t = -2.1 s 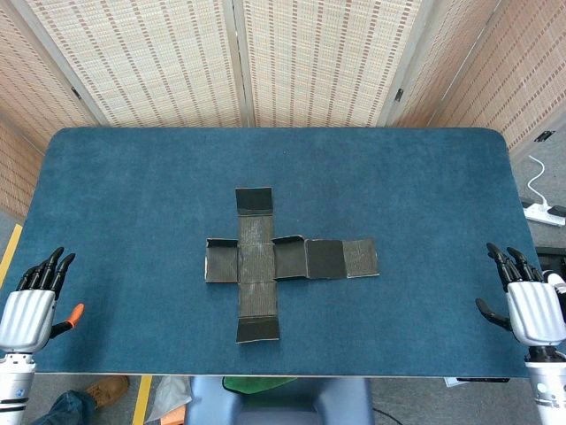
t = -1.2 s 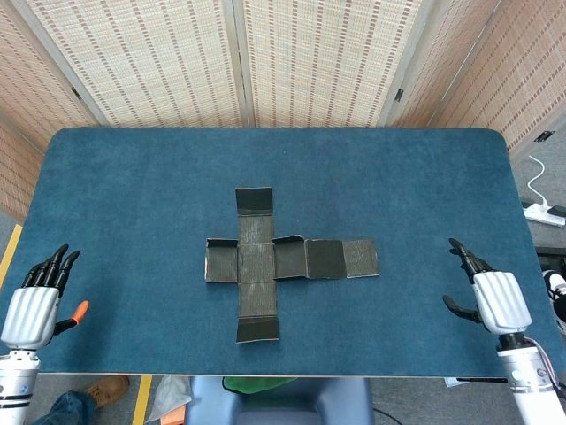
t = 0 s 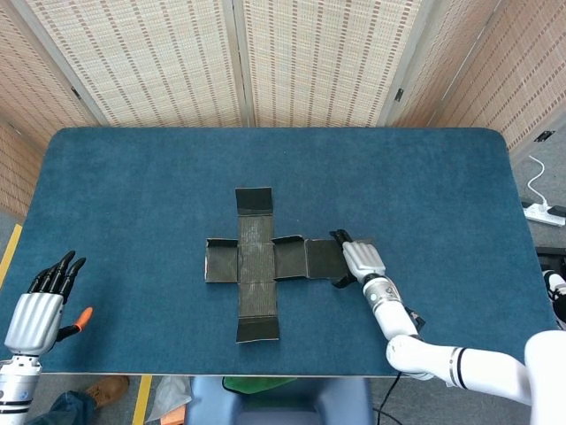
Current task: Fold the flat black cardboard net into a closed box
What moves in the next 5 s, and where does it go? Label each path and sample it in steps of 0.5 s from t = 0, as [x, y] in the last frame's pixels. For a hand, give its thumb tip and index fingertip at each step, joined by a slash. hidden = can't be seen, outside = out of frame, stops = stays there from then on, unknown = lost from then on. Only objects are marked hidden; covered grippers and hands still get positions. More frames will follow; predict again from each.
black cardboard box net: [276, 261] [276, 261] [275, 261] [274, 260] [276, 262] [276, 262] [276, 262] [274, 263] [269, 264] [267, 264] [264, 266]
left robot hand: [91, 308]/[85, 259] [90, 310]/[83, 260] [103, 299]/[99, 253] [125, 279]/[126, 238] [163, 261]/[169, 216] [190, 262]/[200, 215] [207, 273]/[219, 223] [223, 287]/[237, 231] [239, 291]/[250, 237] [243, 301]/[252, 246] [247, 307]/[248, 256]
right robot hand: [333, 283]/[330, 233] [321, 283]/[319, 234] [317, 281]/[314, 233] [313, 277]/[308, 231] [317, 276]/[308, 229] [317, 271]/[304, 226] [314, 268]/[300, 226] [303, 266]/[289, 228] [281, 263]/[265, 233] [267, 264]/[248, 239] [266, 264]/[245, 237]

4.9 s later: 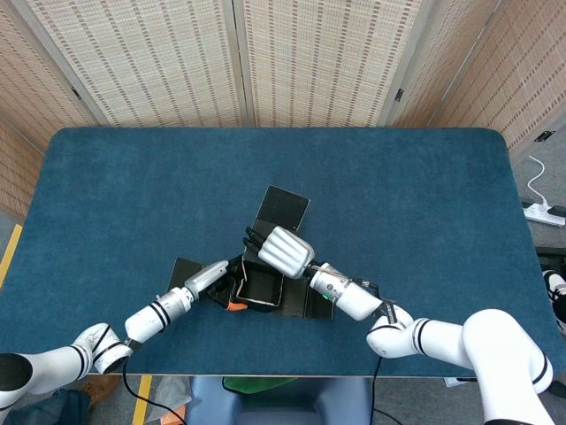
black cardboard box net: [264, 266] [264, 267] [259, 258] [244, 236] [242, 225] [241, 227] [239, 232] [241, 235] [249, 241] [256, 249] [255, 249]
left robot hand: [247, 306]/[249, 255] [246, 309]/[247, 260] [237, 299]/[235, 252] [225, 269]/[218, 230] [225, 259]/[216, 226] [227, 267]/[219, 229] [229, 277]/[222, 232] [233, 288]/[226, 241] [240, 296]/[233, 250] [246, 299]/[241, 254] [248, 299]/[242, 254]
right robot hand: [264, 265]/[244, 239] [271, 259]/[248, 229] [331, 256]/[308, 201] [371, 266]/[378, 201] [323, 255]/[332, 190] [286, 242]/[285, 179] [268, 248]/[256, 191] [265, 253]/[237, 218] [270, 271]/[243, 236] [278, 285]/[249, 259] [277, 283]/[247, 261]

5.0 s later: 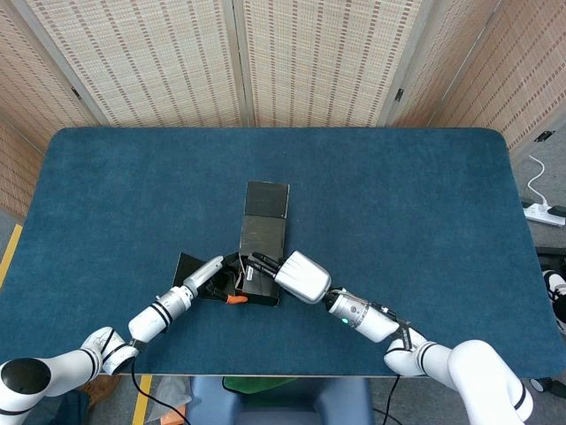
black cardboard box net: [255, 249] [256, 251] [259, 253] [263, 253] stops
left robot hand: [248, 299]/[242, 254] [248, 303]/[243, 257] [248, 307]/[245, 258] [249, 308]/[247, 258] [250, 308]/[247, 261] [250, 308]/[248, 262] [249, 309]/[249, 263] [248, 307]/[250, 260] [241, 304]/[246, 251] [229, 301]/[232, 241] [226, 302]/[227, 240]
right robot hand: [277, 283]/[247, 261] [276, 287]/[246, 270] [278, 290]/[251, 276] [281, 293]/[258, 280] [281, 295]/[259, 282] [279, 299]/[260, 288] [277, 301]/[263, 292] [286, 298]/[269, 285] [302, 294]/[271, 265] [323, 305]/[309, 248] [295, 310]/[295, 255]

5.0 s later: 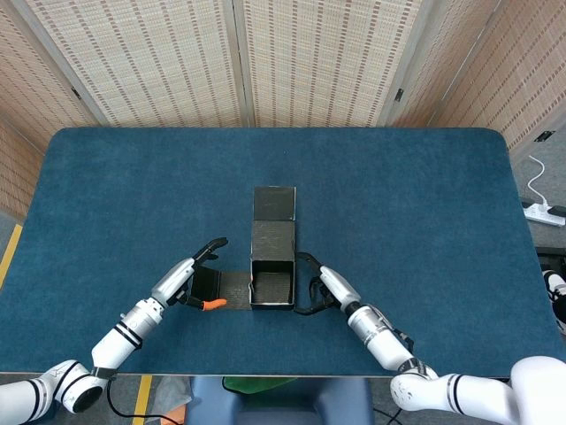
black cardboard box net: [265, 255] [264, 256] [262, 230] [257, 208] [277, 222] [276, 241] [270, 243] [268, 246] [265, 249] [263, 252] [265, 254]
left robot hand: [226, 302]/[227, 240] [223, 303]/[223, 240] [212, 296]/[215, 244] [237, 352]/[247, 331] [240, 292]/[221, 260] [232, 276]/[241, 256] [239, 282]/[251, 262] [243, 287]/[255, 271] [245, 293]/[258, 279] [245, 300]/[260, 289] [248, 304]/[261, 294]
right robot hand: [295, 310]/[295, 255] [281, 312]/[292, 258] [271, 284]/[289, 240] [268, 262]/[292, 220] [292, 277]/[314, 233] [286, 297]/[303, 251] [282, 304]/[297, 255] [279, 307]/[293, 257] [276, 308]/[289, 259] [274, 309]/[286, 260] [278, 314]/[288, 265]

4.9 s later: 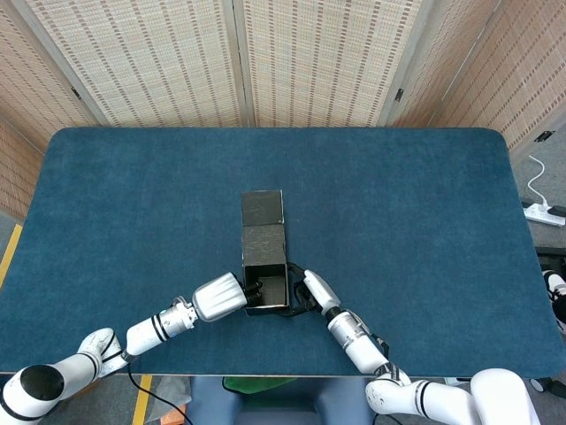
black cardboard box net: [265, 254] [264, 253] [260, 246] [255, 238] [257, 241] [258, 242] [262, 244] [264, 245] [258, 242] [250, 270] [244, 279]
left robot hand: [248, 304]/[262, 293] [246, 302]/[259, 293] [239, 293]/[258, 275] [224, 282]/[243, 247] [221, 296]/[231, 244] [227, 300]/[234, 248] [240, 299]/[240, 248] [248, 298]/[244, 251] [240, 301]/[234, 251] [239, 303]/[233, 253] [225, 293]/[232, 243]
right robot hand: [278, 313]/[288, 265] [277, 313]/[288, 264] [272, 305]/[283, 256] [264, 296]/[277, 250] [267, 308]/[280, 253] [284, 302]/[291, 244] [299, 282]/[306, 224] [309, 277]/[316, 228] [285, 255]/[290, 212] [254, 236]/[241, 208] [240, 280]/[234, 230]

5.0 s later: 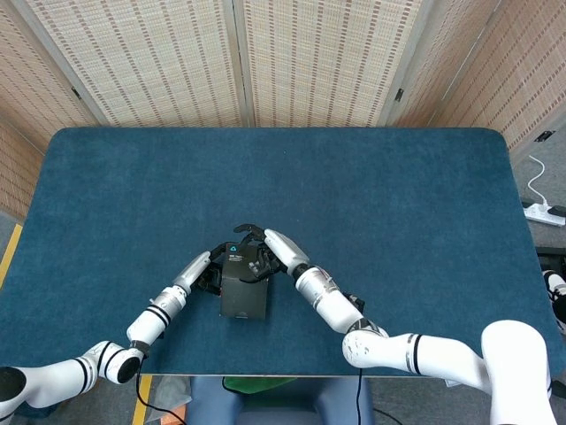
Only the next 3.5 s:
black cardboard box net: [244, 279] [244, 275] [245, 275] [241, 278] [239, 271] stops
left robot hand: [225, 293]/[232, 243] [225, 290]/[230, 238] [226, 293]/[228, 239] [204, 291]/[210, 240] [174, 265]/[171, 211] [165, 265]/[160, 209] [148, 267]/[139, 210] [130, 269]/[119, 213]
right robot hand: [240, 280]/[234, 230] [244, 283]/[232, 234] [250, 285]/[234, 237] [249, 288]/[229, 243] [253, 283]/[225, 251] [256, 281]/[233, 254] [278, 271]/[259, 243] [310, 259]/[290, 224]

